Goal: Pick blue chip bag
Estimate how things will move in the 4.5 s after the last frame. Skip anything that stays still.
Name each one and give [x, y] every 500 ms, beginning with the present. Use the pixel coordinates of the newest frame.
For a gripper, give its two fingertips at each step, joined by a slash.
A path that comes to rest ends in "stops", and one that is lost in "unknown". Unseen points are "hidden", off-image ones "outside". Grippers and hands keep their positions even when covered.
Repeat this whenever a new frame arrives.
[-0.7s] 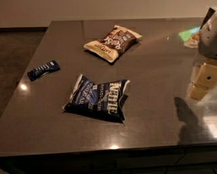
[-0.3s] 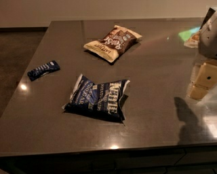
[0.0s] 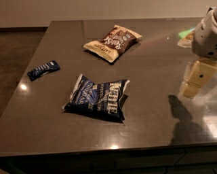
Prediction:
blue chip bag: [97, 98] [97, 98] [97, 98] [97, 98] [96, 98] [95, 97] [95, 93] [95, 87] [96, 81] [99, 69]
robot gripper: [184, 98]/[178, 44] [156, 100]/[152, 50] [136, 103]/[132, 55] [124, 107]/[119, 61] [120, 110]/[114, 67] [116, 112]/[109, 73] [115, 106]/[108, 75] [114, 94]/[110, 75] [114, 83]/[111, 75] [120, 72]/[117, 65]

